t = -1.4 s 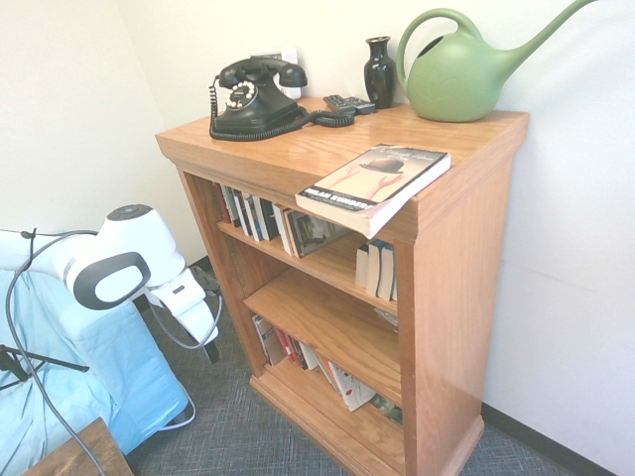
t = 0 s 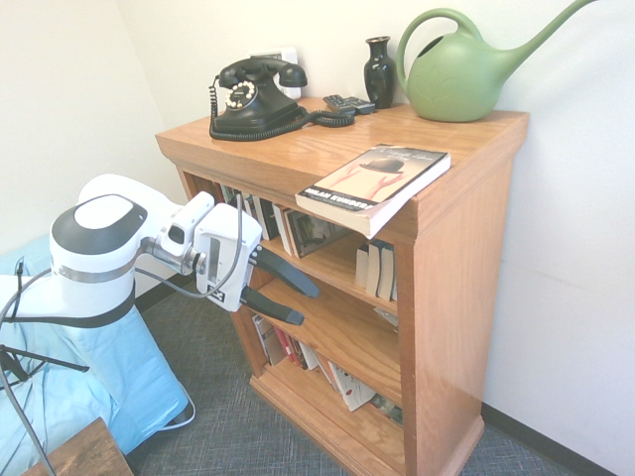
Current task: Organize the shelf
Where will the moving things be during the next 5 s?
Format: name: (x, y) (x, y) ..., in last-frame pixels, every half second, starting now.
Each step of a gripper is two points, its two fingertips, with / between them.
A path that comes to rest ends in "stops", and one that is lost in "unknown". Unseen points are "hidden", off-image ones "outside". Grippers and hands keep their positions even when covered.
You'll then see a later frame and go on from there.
Milan Kundera paperback book: (375, 184) (375, 184) (375, 184) (375, 184) (375, 184) (375, 184) (377, 183) (378, 181) (340, 188) (280, 229) (246, 278)
gripper: (311, 308)/(296, 329) (311, 207)/(310, 251) (336, 173)/(332, 219) (350, 174)/(344, 220) (359, 171)/(352, 218) (363, 158)/(358, 206) (364, 166)/(361, 193) (364, 179)/(363, 184) (337, 174)/(336, 178) (263, 227)/(262, 230) (229, 284)/(228, 285)

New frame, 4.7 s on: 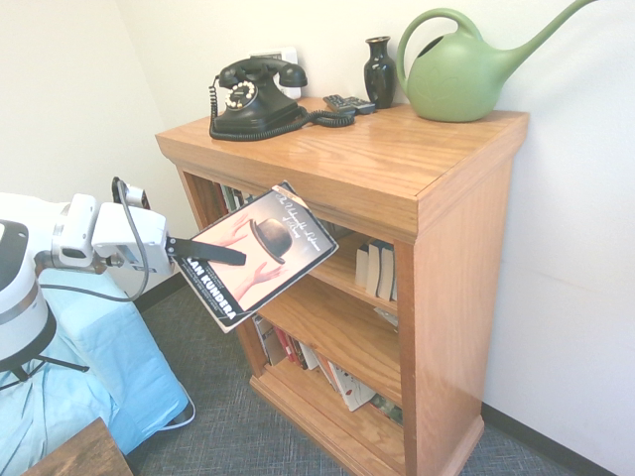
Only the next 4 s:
Milan Kundera paperback book: (256, 254) (249, 280) (264, 276) (285, 262) (296, 253) (303, 247) (304, 241) stops
gripper: (239, 259)/(238, 260) (232, 288)/(231, 288) (253, 280)/(251, 280) (273, 264)/(270, 264) (285, 253)/(283, 253) (294, 247)/(292, 247) (298, 241)/(296, 240) (299, 234)/(297, 233) (300, 234)/(298, 234)

